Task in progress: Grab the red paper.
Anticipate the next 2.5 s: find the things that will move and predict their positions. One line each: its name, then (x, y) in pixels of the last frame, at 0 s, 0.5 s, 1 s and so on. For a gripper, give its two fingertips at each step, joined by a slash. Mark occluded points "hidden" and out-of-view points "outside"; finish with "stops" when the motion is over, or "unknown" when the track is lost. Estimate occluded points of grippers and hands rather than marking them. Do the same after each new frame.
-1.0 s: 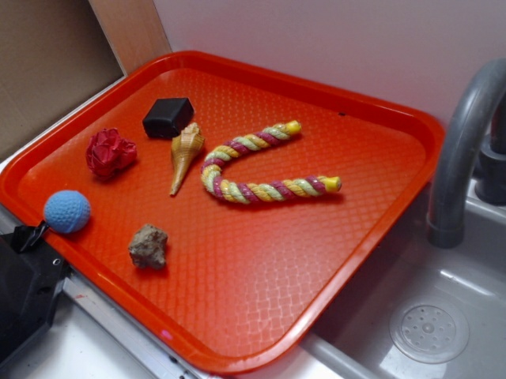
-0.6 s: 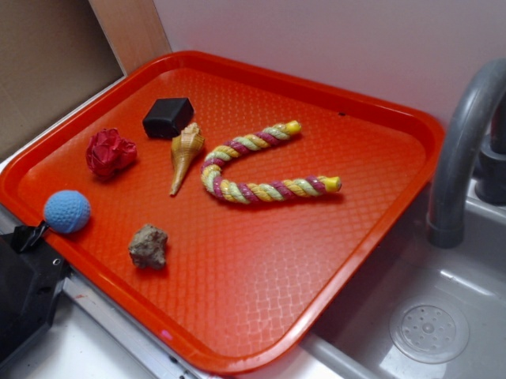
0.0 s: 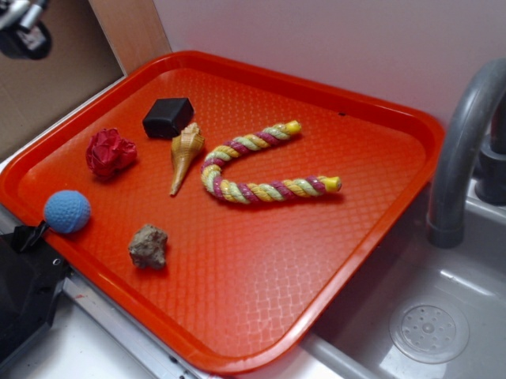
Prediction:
crumpled red paper: (110, 152) (110, 152) (110, 152) (110, 153) (104, 153) (94, 154)
robot's right gripper: outside/(36, 39) (28, 59)/(78, 63) (57, 86)/(106, 97) (71, 108)/(117, 125) (84, 127)/(125, 146) (91, 131)/(121, 146)

